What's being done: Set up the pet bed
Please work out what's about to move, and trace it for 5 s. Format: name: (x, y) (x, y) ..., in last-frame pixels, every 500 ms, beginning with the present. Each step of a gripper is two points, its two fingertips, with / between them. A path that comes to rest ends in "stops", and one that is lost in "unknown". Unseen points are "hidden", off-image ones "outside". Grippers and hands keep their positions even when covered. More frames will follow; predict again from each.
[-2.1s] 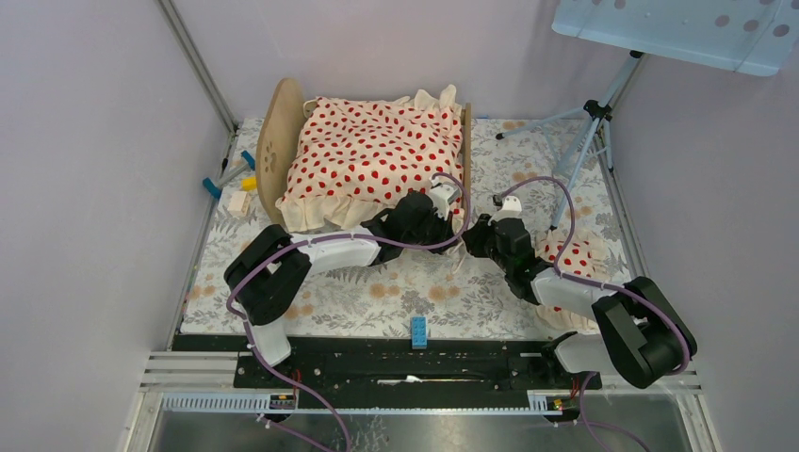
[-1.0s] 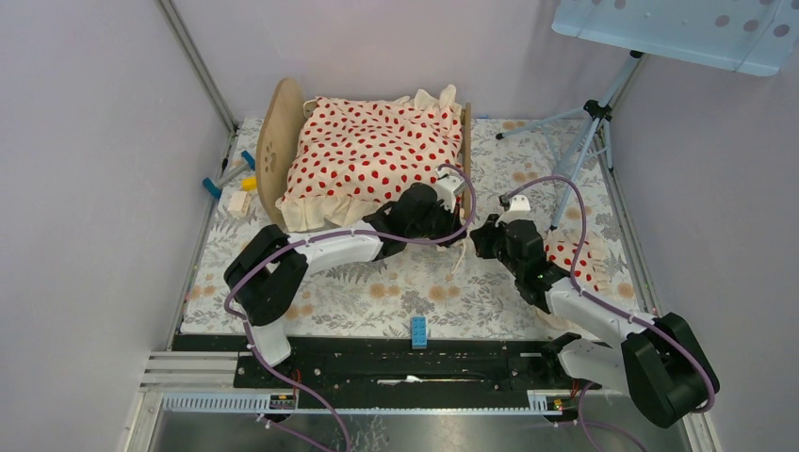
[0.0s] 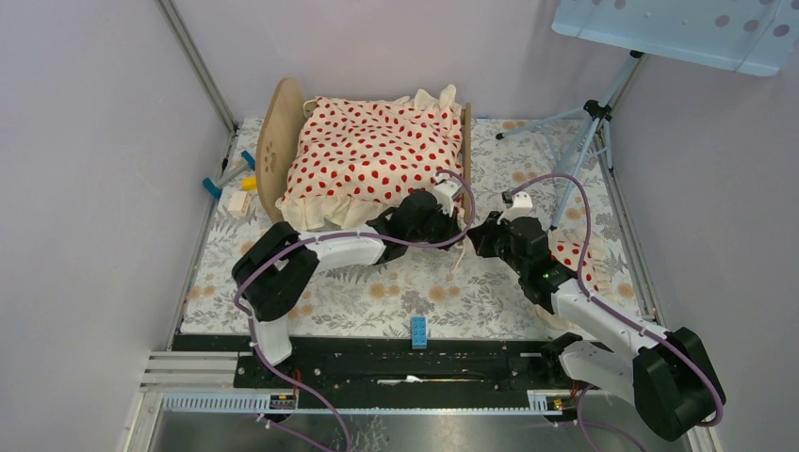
robot's left gripper: (463, 236)/(464, 236) (463, 241)/(463, 241) (466, 245)/(466, 245) (470, 249)/(471, 249) (470, 249)/(470, 249) (470, 249)/(470, 249) (470, 248)/(471, 249) (471, 247)/(471, 248) (466, 244)/(471, 249) (450, 250)/(459, 257) (456, 246)/(468, 256)
robot's right gripper: (469, 231)/(469, 231) (467, 229)/(467, 229) (464, 232)/(464, 232) (468, 234)/(471, 234) (479, 227)/(491, 228) (475, 228)/(490, 233) (469, 231)/(484, 236) (470, 231)/(475, 233) stops

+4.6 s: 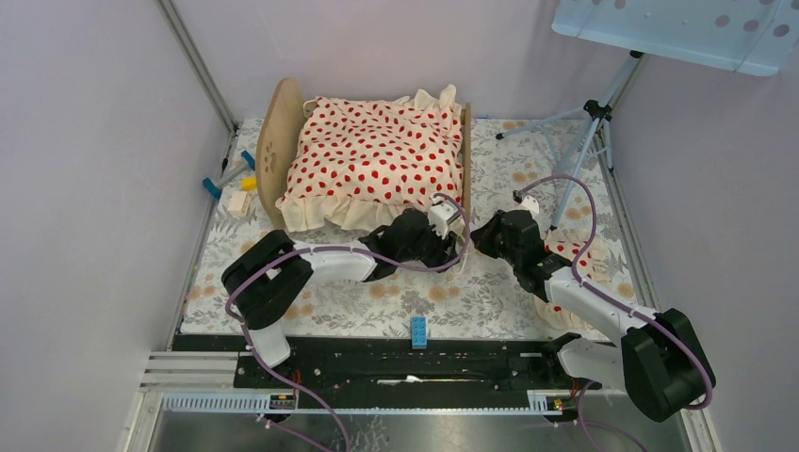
robot's left gripper: (450, 250)/(460, 259) (455, 250)/(467, 259) (456, 256)/(468, 266) (463, 265)/(464, 266) (433, 266)/(434, 267) (427, 256)/(428, 257) (418, 246)/(418, 246) (418, 245)/(418, 245) (417, 245)/(422, 246) (401, 262)/(416, 267) (348, 252)/(379, 254)
robot's right gripper: (473, 234)/(473, 234) (473, 233)/(473, 233) (472, 233)/(472, 233) (472, 233)/(472, 233) (481, 231)/(481, 231) (495, 210)/(495, 210) (508, 194)/(508, 194) (517, 187)/(517, 187) (520, 195)/(520, 195) (503, 228)/(520, 234) (446, 228)/(464, 231)

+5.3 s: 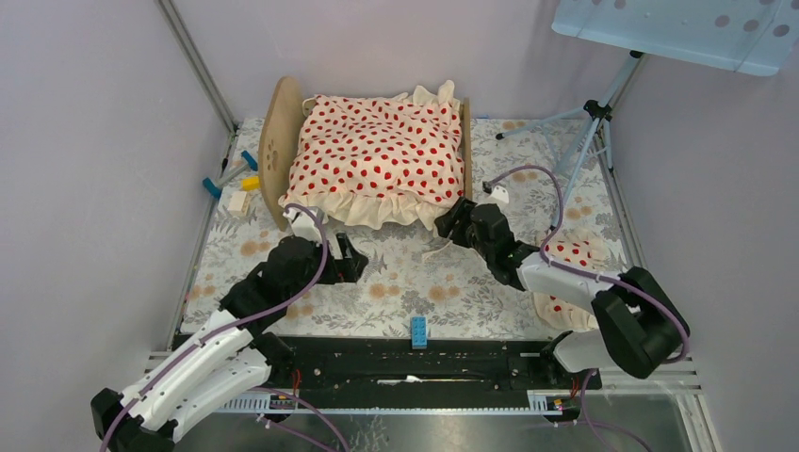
wooden pet bed frame: (371, 162) (371, 162) (371, 162) (371, 162) (371, 162) (371, 162) (374, 164) (392, 177) (389, 184) (387, 190) (386, 194)
large red-dotted ruffled cushion: (377, 157) (377, 157) (377, 157) (377, 159) (377, 160) (377, 160) (381, 162) (402, 173) (400, 179) (398, 186) (397, 189)
robot's left gripper: (334, 258)/(366, 258) (331, 260)/(364, 260) (329, 261)/(362, 260) (329, 262)/(362, 261) (320, 250)/(355, 246) (294, 219)/(331, 207) (289, 227)/(327, 220) (285, 235)/(324, 231) (286, 245)/(325, 242) (277, 233)/(317, 229) (279, 245)/(316, 234)
robot's right gripper: (437, 220)/(453, 225) (439, 218)/(441, 219) (442, 201)/(442, 201) (453, 218)/(465, 220) (474, 217)/(497, 219) (470, 193)/(496, 199) (467, 183)/(472, 183) (493, 190)/(496, 189) (489, 184)/(493, 183) (500, 154)/(525, 152) (387, 245)/(414, 230)

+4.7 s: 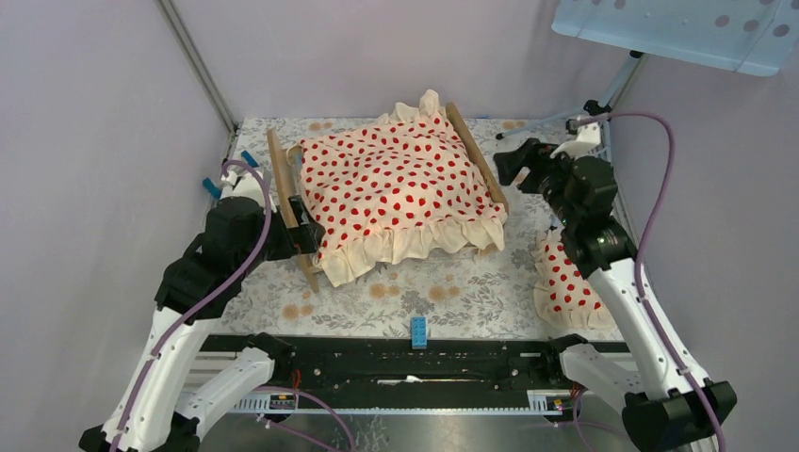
robot's left gripper: (283, 234)/(322, 228) (280, 249)/(317, 237) (276, 255)/(313, 243) (275, 256)/(312, 244) (275, 256)/(312, 244) (276, 255)/(314, 245) (275, 256)/(313, 246) (274, 257)/(313, 247) (274, 251)/(314, 243) (288, 225)/(328, 224) (330, 198)/(357, 200)
robot's right gripper: (494, 155)/(522, 157) (355, 319)/(371, 288) (348, 310)/(356, 277) (338, 286)/(341, 261) (343, 261)/(343, 261) (348, 258)/(356, 235) (351, 279)/(351, 252) (345, 259)/(345, 257) (349, 232)/(349, 232) (369, 187)/(369, 187) (371, 183)/(371, 183)

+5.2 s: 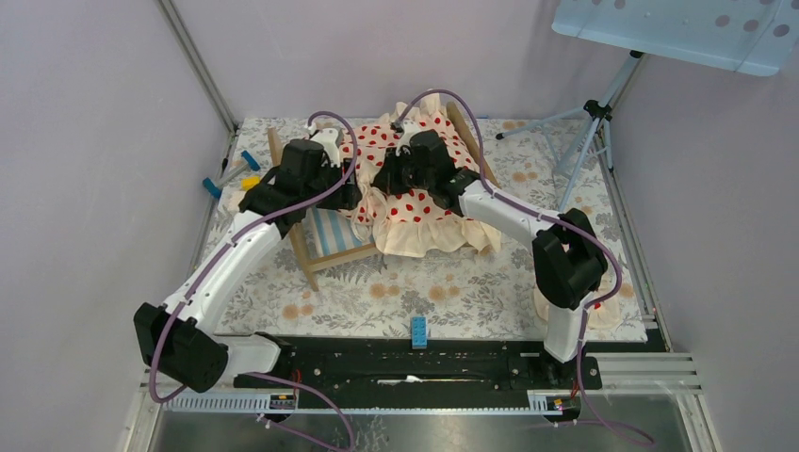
robot's left gripper: (339, 193)/(360, 194) (346, 197)/(363, 198) (336, 198)/(356, 195) (347, 220)/(363, 219) (343, 215)/(356, 214) (346, 212)/(357, 212) (350, 215)/(350, 215) (339, 219)/(356, 218) (344, 226)/(357, 225) (349, 221)/(353, 221) (347, 221)/(349, 221)

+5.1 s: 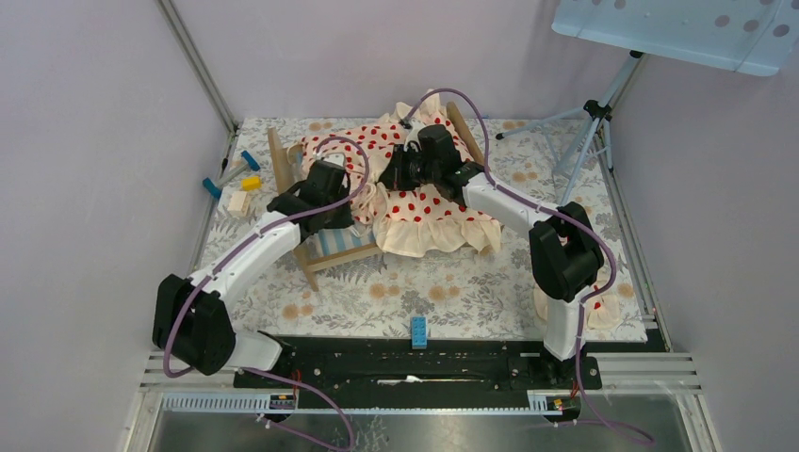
robot's left gripper: (347, 218)/(349, 218) (350, 220)/(352, 220) (362, 246)/(363, 246) (319, 196)/(320, 196) (308, 211)/(309, 211) (305, 218)/(309, 219) (302, 215)/(317, 218) (315, 213)/(336, 214) (344, 228)/(358, 226) (349, 219)/(360, 216) (353, 218)/(361, 217)
robot's right gripper: (378, 183)/(378, 183) (378, 185)/(378, 185) (377, 188)/(377, 188) (375, 186)/(375, 186) (374, 187)/(374, 187) (372, 193)/(372, 193) (368, 197)/(368, 197) (362, 201)/(362, 201) (355, 186)/(355, 186) stops

